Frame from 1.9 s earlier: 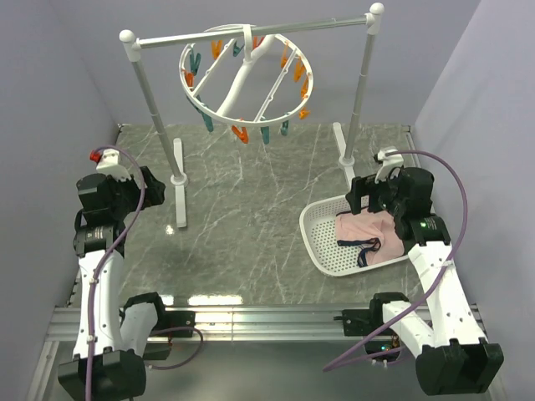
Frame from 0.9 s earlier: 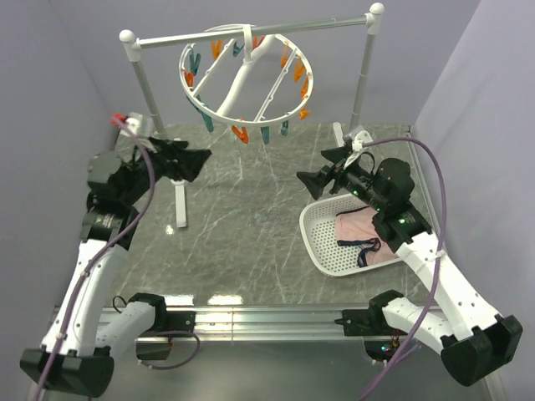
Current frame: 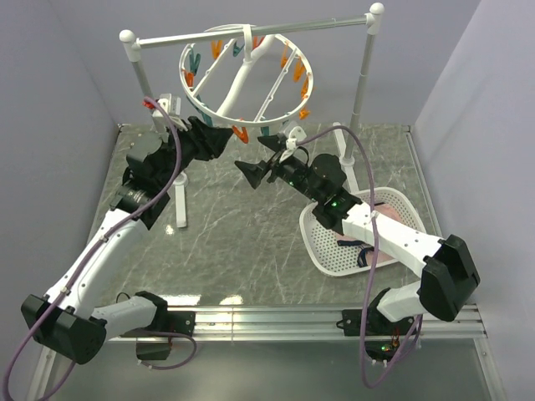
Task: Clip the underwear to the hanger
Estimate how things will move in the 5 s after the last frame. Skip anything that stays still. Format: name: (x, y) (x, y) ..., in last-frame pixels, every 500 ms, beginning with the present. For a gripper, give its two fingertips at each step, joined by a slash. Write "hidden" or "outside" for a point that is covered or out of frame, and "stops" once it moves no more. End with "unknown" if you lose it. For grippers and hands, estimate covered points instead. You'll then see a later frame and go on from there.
robot's left gripper: (219, 129)/(231, 129) (224, 129)/(236, 129) (229, 123)/(233, 123) (231, 122)/(232, 122) (223, 124)/(240, 123) (216, 123)/(236, 131) (229, 125)/(243, 126) (230, 122)/(243, 122) (233, 117)/(246, 117) (240, 119)/(241, 119) (239, 120)/(240, 120)
robot's right gripper: (236, 160)/(256, 138) (235, 157)/(254, 138) (235, 148)/(252, 132) (231, 138)/(244, 126) (237, 131)/(240, 128) (235, 134)/(237, 131) (233, 136)/(236, 133) (234, 137)/(237, 134) (236, 133)/(239, 131) (235, 137)/(241, 131) (255, 151)/(268, 134)

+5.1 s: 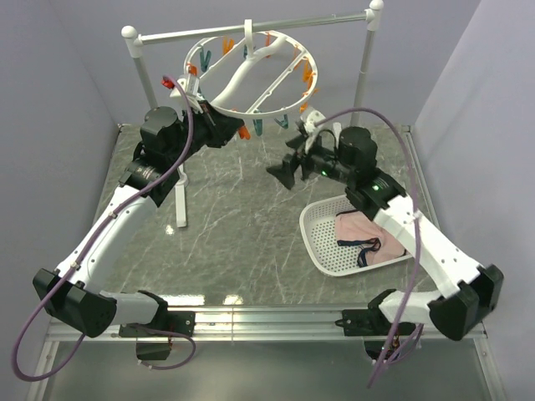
pink underwear with navy trim: (372, 232) (372, 232) (372, 232) (372, 232) (367, 229) (355, 230) (349, 229) stops
white perforated basket: (363, 231) (363, 231) (363, 231) (363, 231) (359, 227) (354, 224) stops
robot's right gripper: (267, 168)/(284, 145) (330, 222)/(342, 209) (340, 234)/(352, 228) (336, 228)/(347, 224) (337, 213)/(337, 213) (327, 219)/(327, 219) (316, 230)/(326, 219) (313, 211)/(316, 199) (319, 221)/(319, 207) (321, 224)/(319, 214) (322, 221)/(322, 221)

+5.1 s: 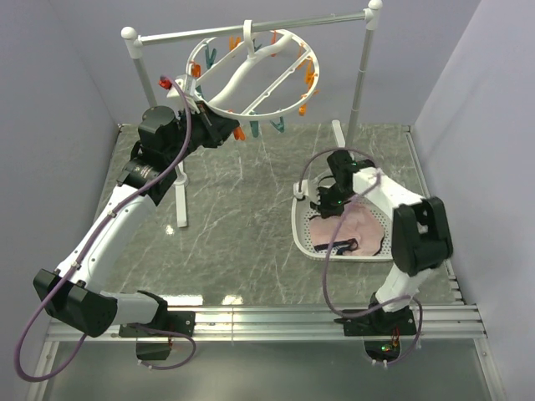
pink underwear with navy trim: (348, 228) (331, 226) (331, 228) (329, 229) (324, 229) (323, 227) (323, 227) (323, 227) (322, 226) (323, 222) (333, 225)
robot's right gripper: (323, 217)/(323, 217) (325, 199)/(325, 199) (323, 206)/(323, 206) (322, 197)/(322, 197) (309, 224)/(309, 221) (309, 219)/(314, 207) (296, 231)/(306, 221) (293, 231)/(304, 222) (296, 223)/(296, 223) (320, 201)/(320, 201) (357, 217)/(357, 217)

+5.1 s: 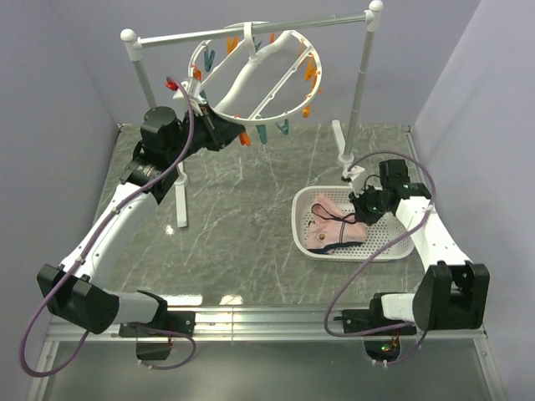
pink underwear with navy trim: (334, 226) (343, 224) (360, 217) (359, 219) (336, 232) (336, 231) (336, 231) (340, 230) (347, 227) (378, 212) (383, 213)
robot's right gripper: (356, 219)/(356, 219) (373, 211)/(373, 211) (379, 184)/(379, 184) (348, 197)/(348, 197) (308, 218)/(310, 201) (320, 224)/(323, 218) (312, 234)/(316, 229) (310, 238)/(312, 235) (330, 219)/(330, 219) (385, 198)/(385, 198) (404, 183)/(404, 183)

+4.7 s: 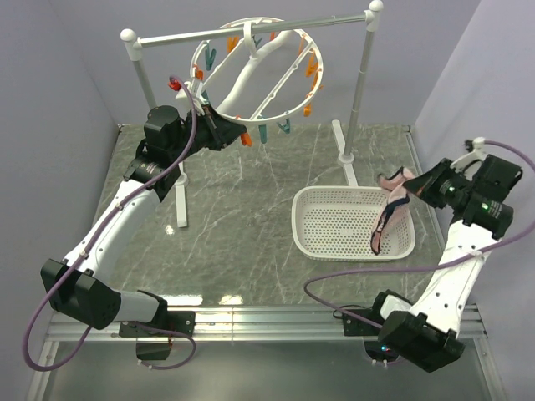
pink underwear with navy trim: (393, 206) (376, 219) (370, 218) (371, 220) (370, 221) (370, 222) (370, 223) (370, 224) (365, 204) (340, 213) (319, 187)
robot's right gripper: (405, 184)/(405, 184) (376, 201)/(376, 201) (395, 186)/(395, 188) (394, 164)/(406, 171) (382, 207)/(390, 193) (384, 208)/(385, 192) (384, 210)/(382, 195) (381, 202)/(380, 196) (372, 169)/(372, 169) (344, 187)/(344, 187) (328, 156)/(328, 156)

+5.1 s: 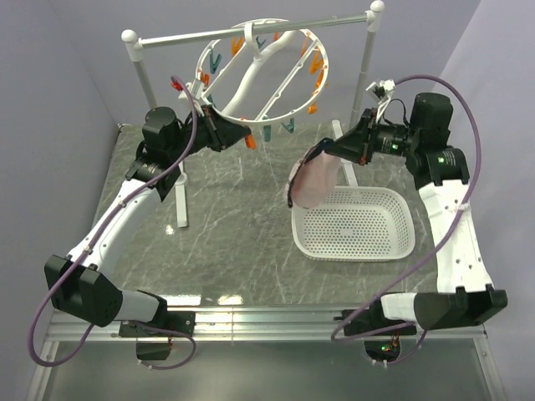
pink underwear with navy trim: (313, 175) (267, 205) (266, 186) (257, 194) (256, 189) (252, 192) (252, 191) (257, 183) (257, 188) (263, 182) (253, 198)
round white clip hanger: (262, 73) (265, 73) (265, 76) (256, 78) (253, 78) (245, 77) (243, 77) (254, 79) stops
robot's right gripper: (324, 148)/(324, 148) (277, 164)/(277, 164) (261, 163)/(261, 163) (258, 162)/(258, 162) (254, 161)/(254, 161) (250, 160)/(250, 160) (249, 158)/(249, 158) (255, 149)/(255, 149) (257, 150)/(257, 150) (258, 153)/(258, 153) (253, 158)/(253, 158)

